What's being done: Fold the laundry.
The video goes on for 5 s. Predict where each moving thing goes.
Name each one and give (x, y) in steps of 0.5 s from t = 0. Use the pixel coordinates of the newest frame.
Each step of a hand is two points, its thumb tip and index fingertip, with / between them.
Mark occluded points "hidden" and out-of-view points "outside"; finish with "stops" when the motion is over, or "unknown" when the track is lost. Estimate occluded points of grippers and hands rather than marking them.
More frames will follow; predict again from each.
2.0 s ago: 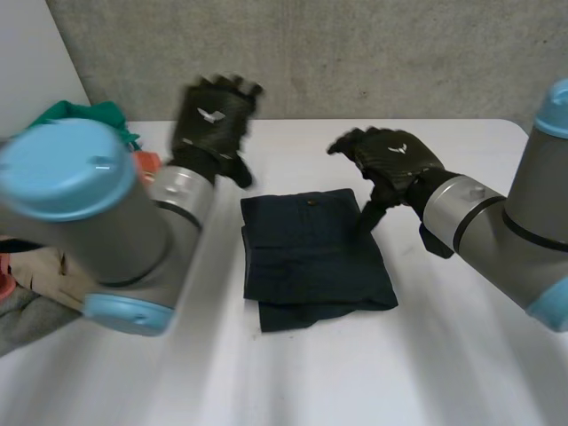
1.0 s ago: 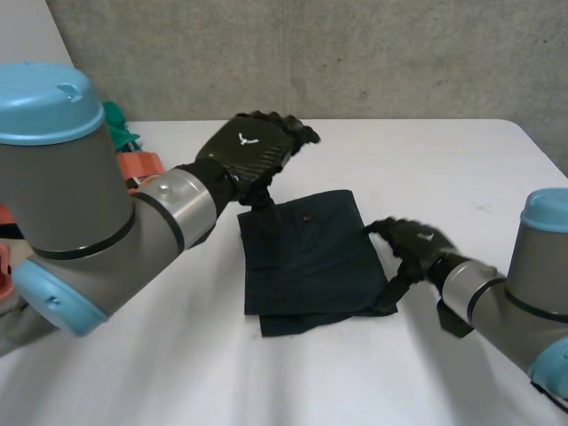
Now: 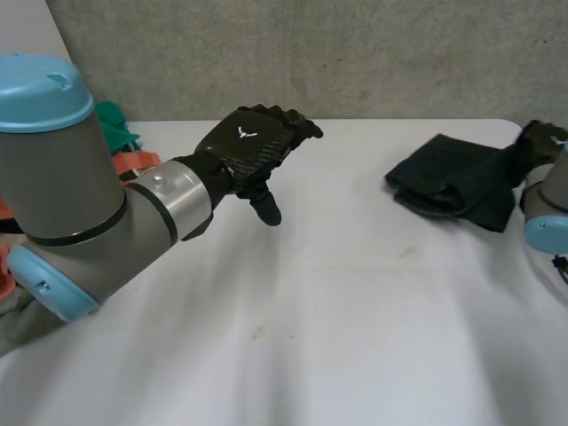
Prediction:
folded dark navy shorts: (458, 182) (478, 184) (492, 188) (491, 188) (533, 189) (543, 190) stops
orange towel: (78, 195) (78, 195) (78, 195) (78, 195) (78, 195) (78, 195) (78, 195) (78, 195) (102, 151) (310, 208) (325, 252)
green cloth: (65, 144) hidden hidden hidden hidden (65, 144) (65, 144) (65, 144) (88, 145) stops
left robot hand: (274, 221)/(319, 135) (283, 229)/(326, 145) (289, 240)/(331, 158) (285, 245)/(327, 164) (285, 247)/(327, 164) (282, 233)/(326, 146) (39, 160)/(49, 83) outside (89, 67)/(98, 31) (313, 178)/(330, 114) (239, 225)/(263, 143)
right robot hand: (512, 180)/(509, 153) (537, 183)/(540, 160) (552, 185)/(553, 150) (531, 196)/(524, 158) outside outside (391, 214)/(355, 135) (396, 285)/(351, 216) (400, 272)/(359, 199) (438, 238)/(414, 164) (443, 267)/(408, 197)

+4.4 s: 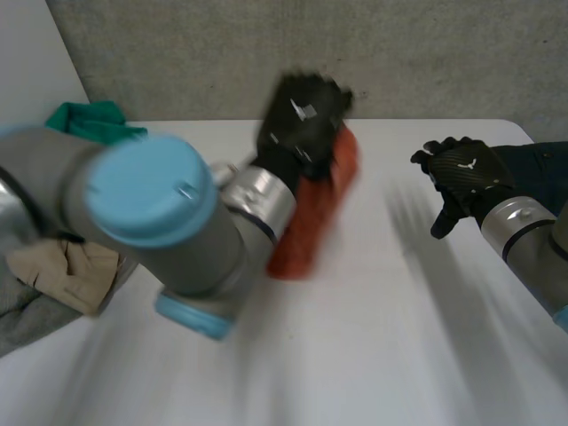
orange towel: (306, 197) (325, 252) (325, 252) (359, 233) (372, 235) (358, 230) (308, 228) (268, 254) (274, 252) (258, 243) (247, 236)
left robot hand: (331, 169)/(346, 111) (242, 217)/(265, 127) (228, 259)/(256, 208) (239, 189)/(253, 159) (298, 234)/(306, 207) (301, 252)/(308, 221) (223, 211)/(230, 171) (190, 235)/(198, 182) (202, 314)/(217, 256) (145, 239)/(163, 193) (103, 179)/(122, 143)
right robot hand: (436, 234)/(414, 160) (447, 255)/(414, 182) (427, 314)/(382, 256) (443, 211)/(411, 171) (430, 183)/(402, 144) (429, 164)/(400, 124) (413, 175)/(380, 123) (363, 247)/(327, 175) (442, 285)/(412, 223) (509, 216)/(478, 173) (551, 169)/(521, 142)

